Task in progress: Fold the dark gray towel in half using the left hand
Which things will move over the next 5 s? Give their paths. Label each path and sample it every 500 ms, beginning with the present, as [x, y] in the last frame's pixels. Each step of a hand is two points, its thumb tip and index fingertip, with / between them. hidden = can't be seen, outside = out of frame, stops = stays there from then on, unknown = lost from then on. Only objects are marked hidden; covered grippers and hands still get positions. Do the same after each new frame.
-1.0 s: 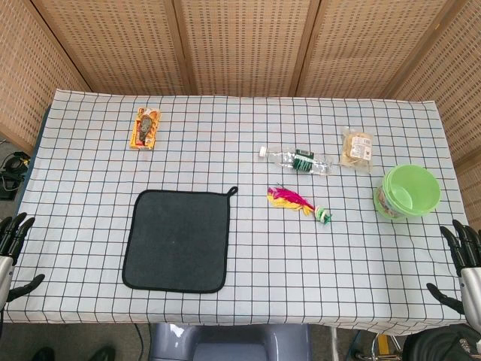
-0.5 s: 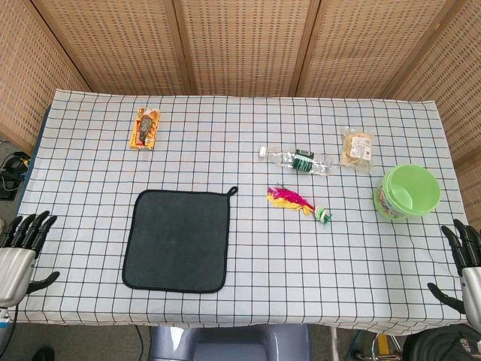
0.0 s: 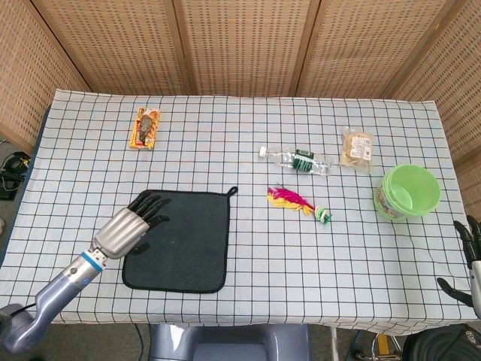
dark gray and yellow towel: [178, 241] [178, 241] [178, 241] [178, 241] [178, 241] [178, 241] [173, 240] [164, 239] [153, 240] stops
left hand: [148, 245]/[168, 219] [200, 240]/[211, 230] [223, 238]/[231, 235] [225, 237]/[234, 235] [226, 236]/[233, 234] [224, 234]/[230, 233] [209, 232]/[215, 229] [175, 232]/[184, 226] [144, 238]/[153, 228] [129, 248]/[138, 229] [121, 246]/[136, 209]
right hand: [438, 279]/[455, 221] [440, 277]/[456, 219] [442, 276]/[459, 218] [445, 275]/[463, 218] [447, 275]/[465, 217] [447, 275]/[466, 218] [446, 276]/[466, 218] [445, 277]/[464, 219] [441, 278]/[459, 221] [439, 279]/[455, 222] [438, 280]/[455, 222]

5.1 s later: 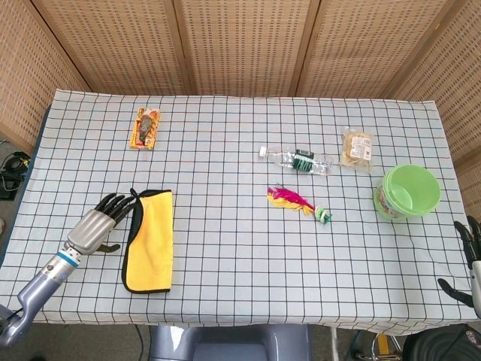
left hand: [119, 246]/[135, 205] [107, 235]/[118, 189] [130, 216]/[140, 188] [151, 202]/[159, 185] [144, 203]/[150, 188] [143, 204]/[147, 191] [144, 203]/[147, 192] [151, 200]/[154, 191] [158, 199]/[160, 190] [163, 198]/[167, 186] [162, 196]/[172, 172]

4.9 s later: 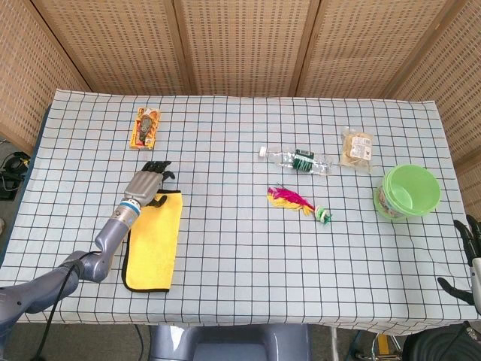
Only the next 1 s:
left hand: [165, 197]/[174, 178] [147, 193]/[161, 145] [110, 196]/[104, 141]

